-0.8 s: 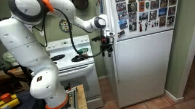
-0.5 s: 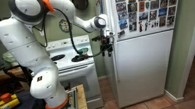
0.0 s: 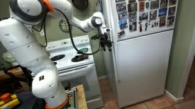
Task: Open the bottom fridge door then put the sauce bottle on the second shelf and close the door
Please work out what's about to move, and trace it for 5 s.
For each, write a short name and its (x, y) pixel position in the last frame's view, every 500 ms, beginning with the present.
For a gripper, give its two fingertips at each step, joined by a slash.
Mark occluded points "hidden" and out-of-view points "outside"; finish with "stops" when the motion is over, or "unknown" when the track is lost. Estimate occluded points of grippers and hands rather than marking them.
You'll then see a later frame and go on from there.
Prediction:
white fridge door without magnets: (143, 69) (143, 69) (143, 69) (143, 69) (143, 69) (143, 69) (143, 70) (144, 70) (148, 72) (152, 73) (155, 74)
gripper: (111, 51)/(105, 51) (114, 50)/(109, 49) (116, 50)/(112, 49) (118, 49)/(114, 49) (119, 49)/(115, 49) (119, 49)/(115, 49) (119, 50)/(115, 49) (122, 53)/(118, 53) (127, 57)/(123, 58) (117, 55)/(114, 55) (104, 49)/(100, 48)

